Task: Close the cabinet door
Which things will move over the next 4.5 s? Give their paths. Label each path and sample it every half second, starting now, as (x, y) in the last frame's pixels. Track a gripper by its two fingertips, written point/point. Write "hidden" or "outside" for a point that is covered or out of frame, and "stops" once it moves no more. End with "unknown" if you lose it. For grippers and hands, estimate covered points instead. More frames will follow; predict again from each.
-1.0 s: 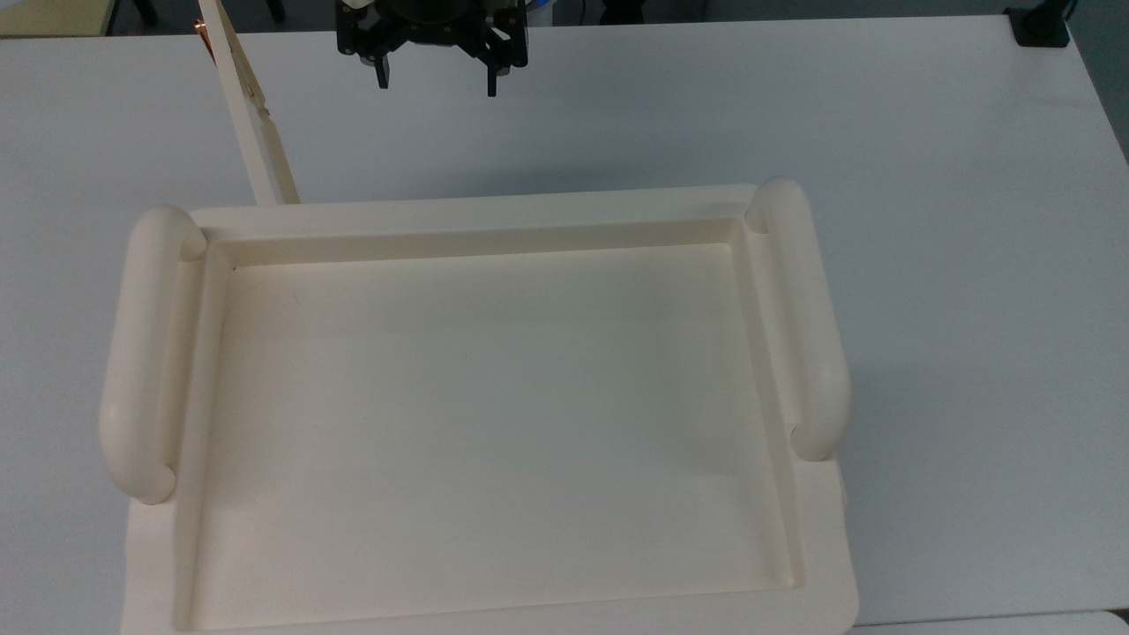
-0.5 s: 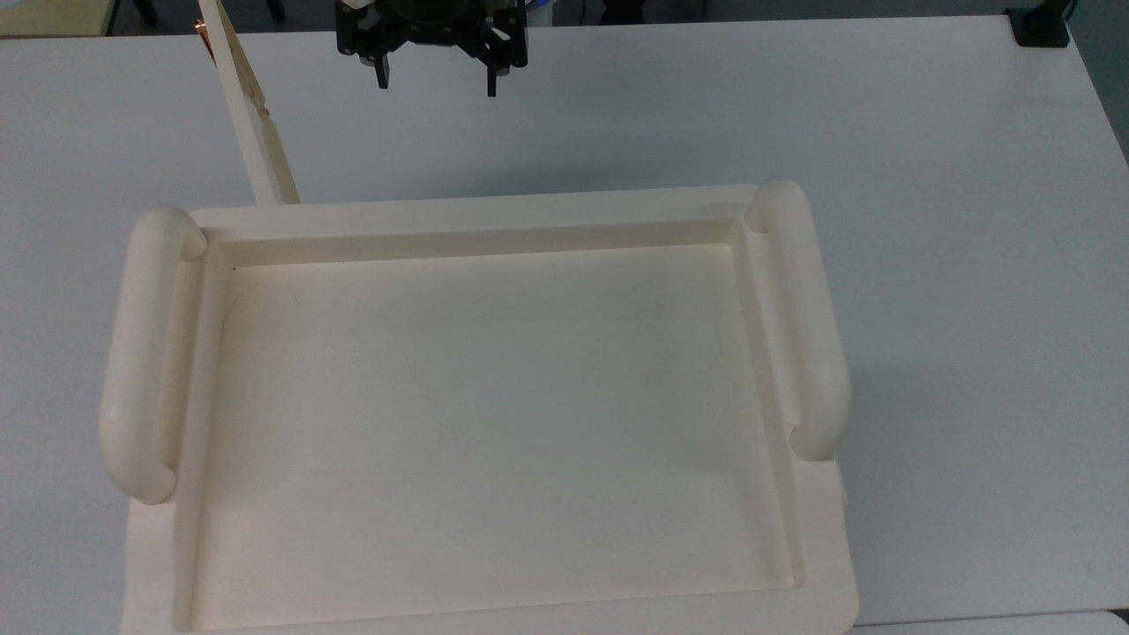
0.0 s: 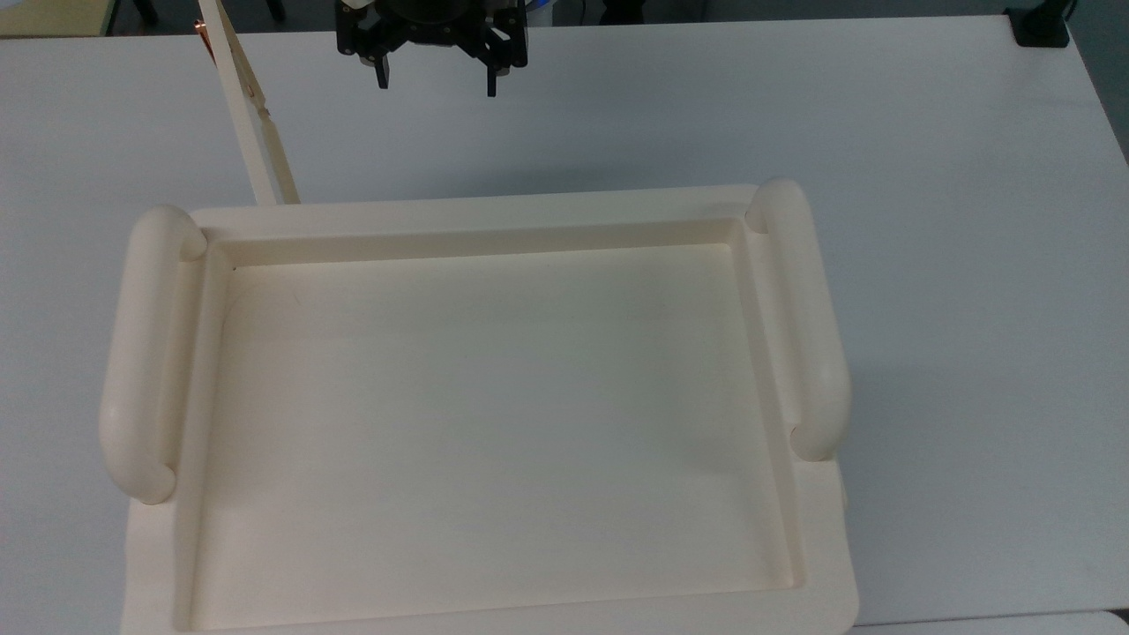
cream cabinet door: (254, 116) (254, 116) (254, 116) (254, 116) (254, 116) (257, 117) (328, 123) (515, 211) hidden hidden
gripper: (390, 80)/(488, 86) (418, 92)/(443, 93) (415, 72)/(416, 72) outside outside (132, 66)/(133, 66) (275, 98)/(277, 98) (362, 118)/(363, 118) (371, 156)/(372, 156) (414, 175)/(419, 175)

